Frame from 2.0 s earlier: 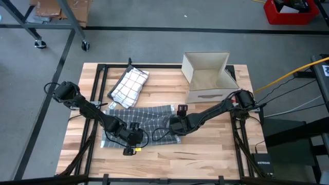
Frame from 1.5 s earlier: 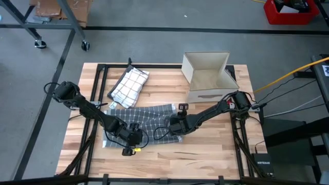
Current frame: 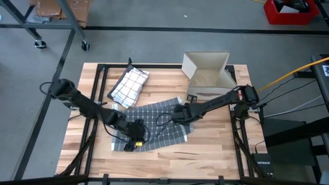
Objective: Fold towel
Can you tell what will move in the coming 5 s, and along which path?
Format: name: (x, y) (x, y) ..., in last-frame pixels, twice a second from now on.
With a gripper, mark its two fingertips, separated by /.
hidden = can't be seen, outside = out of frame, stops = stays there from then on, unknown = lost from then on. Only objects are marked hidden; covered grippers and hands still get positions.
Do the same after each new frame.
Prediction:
gray checkered towel: (150, 125) (150, 125) (150, 125) (150, 125) (150, 125) (150, 125) (151, 126) (154, 127) (156, 127) (159, 129) (161, 133)
robot's left gripper: (144, 143)/(144, 143) (150, 127)/(150, 128) (151, 117)/(151, 120) (150, 117)/(150, 119) (150, 117)/(150, 119) (149, 117)/(149, 119) (148, 117)/(148, 119) (146, 117)/(146, 119) (144, 117)/(144, 119) (144, 117)/(144, 119) (149, 115)/(149, 121)
robot's right gripper: (186, 107)/(186, 106) (186, 128)/(186, 127) (181, 129)/(181, 129) (180, 132)/(181, 131) (185, 136)/(186, 135) (183, 141)/(188, 138) (188, 139)/(188, 139) (194, 144)/(194, 144) (195, 145)/(195, 145) (197, 149)/(198, 149) (198, 157)/(199, 156)

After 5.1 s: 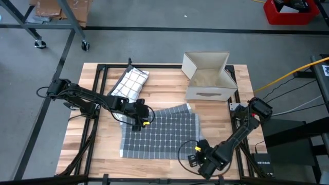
gray checkered towel: (161, 134) (161, 138) (159, 141) (157, 143) stops
robot's left gripper: (149, 116)/(148, 121) (142, 130)/(141, 133) (131, 138)/(130, 140) (124, 142)/(123, 144) (127, 143)/(127, 144) (128, 143)/(127, 144) (128, 142)/(128, 143) (130, 140)/(130, 141) stops
robot's right gripper: (197, 157)/(198, 157) (187, 165)/(188, 164) (193, 172)/(194, 171) (193, 173)/(194, 172) (191, 148)/(193, 148) (202, 125)/(203, 125) (206, 117)/(207, 117) (199, 131)/(200, 132) (194, 131)/(195, 131) (193, 129)/(193, 129) (192, 126)/(193, 126)

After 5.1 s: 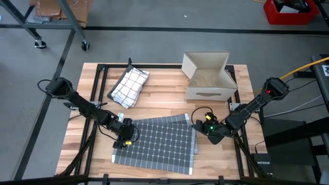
robot's left gripper: (131, 139)/(131, 140) (131, 139)/(130, 140) (131, 139)/(130, 140) (131, 139)/(130, 140) (130, 139)/(130, 140) (132, 136)/(131, 137) (134, 138)/(133, 139) (134, 138)/(133, 139) (139, 140)/(139, 141) stops
robot's right gripper: (192, 126)/(193, 126) (192, 124)/(193, 124) (188, 126)/(193, 124) (190, 138)/(196, 135) (189, 137)/(195, 134) (189, 138)/(195, 135) (190, 137)/(197, 134) (190, 136)/(196, 133) (189, 136)/(196, 133) (190, 135)/(197, 133) (188, 137)/(192, 136)

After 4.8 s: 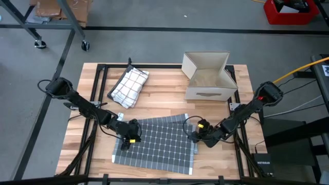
gray checkered towel: (156, 143) (155, 143) (155, 140) (155, 136) (156, 135) (158, 133) (158, 133) (157, 133) (156, 133) (156, 134) (154, 136)
robot's left gripper: (141, 141)/(141, 142) (141, 141)/(140, 142) (141, 141)/(140, 142) (142, 141)/(142, 142) (146, 130)/(146, 130) (138, 130)/(138, 130) (138, 136)/(138, 136) (138, 137)/(138, 138) (137, 139)/(137, 139) (137, 140)/(137, 140) (135, 141)/(135, 141)
robot's right gripper: (188, 137)/(193, 136) (188, 138)/(190, 137) (187, 128)/(187, 128) (184, 116)/(185, 116) (184, 115)/(184, 115) (184, 112)/(184, 112) (186, 101)/(186, 101) (181, 99)/(181, 100) (177, 92)/(177, 92) (174, 95)/(176, 97) (173, 97)/(176, 99)

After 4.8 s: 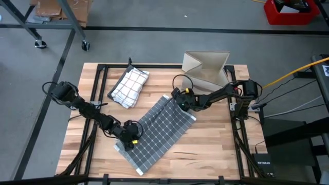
gray checkered towel: (155, 134) (151, 140) (151, 142) (153, 140) (151, 137) (150, 134) (150, 134) (150, 134) (149, 137) (158, 129) (163, 124)
robot's left gripper: (137, 140)/(137, 140) (132, 145)/(132, 145) (133, 148)/(133, 149) (137, 144)/(137, 144) (136, 146)/(137, 146) (141, 146)/(141, 146) (144, 141)/(144, 141) (136, 143)/(136, 143) (137, 153)/(137, 153) (153, 141)/(153, 141) (159, 140)/(159, 141)
robot's right gripper: (173, 95)/(175, 98) (172, 100)/(176, 101) (166, 105)/(169, 104) (177, 129)/(180, 126) (179, 117)/(183, 115) (171, 107)/(174, 105) (167, 115)/(169, 112) (168, 126)/(171, 123) (168, 126)/(171, 124) (170, 134)/(172, 131) (173, 143)/(174, 139)

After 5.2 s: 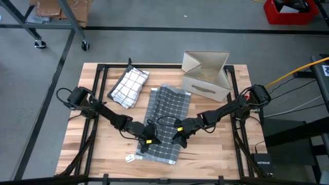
gray checkered towel: (163, 124) (163, 124) (163, 124) (163, 124) (163, 124) (163, 124) (162, 125) (162, 131) (161, 140) (161, 148) (162, 141)
robot's left gripper: (161, 143)/(161, 143) (160, 145)/(160, 145) (163, 138)/(161, 143) (144, 142)/(140, 147) (142, 144)/(137, 148) (140, 145)/(136, 149) (143, 148)/(139, 152) (143, 152)/(142, 153) (142, 162)/(142, 162) (138, 178)/(138, 178) (146, 167)/(146, 167)
robot's right gripper: (172, 143)/(173, 140) (175, 151)/(174, 147) (183, 157)/(182, 152) (180, 156)/(178, 150) (177, 157)/(174, 152) (175, 159)/(172, 154) (176, 160)/(172, 155) (175, 159)/(175, 159) (177, 167)/(177, 166) (178, 183)/(178, 182) (181, 155)/(181, 155)

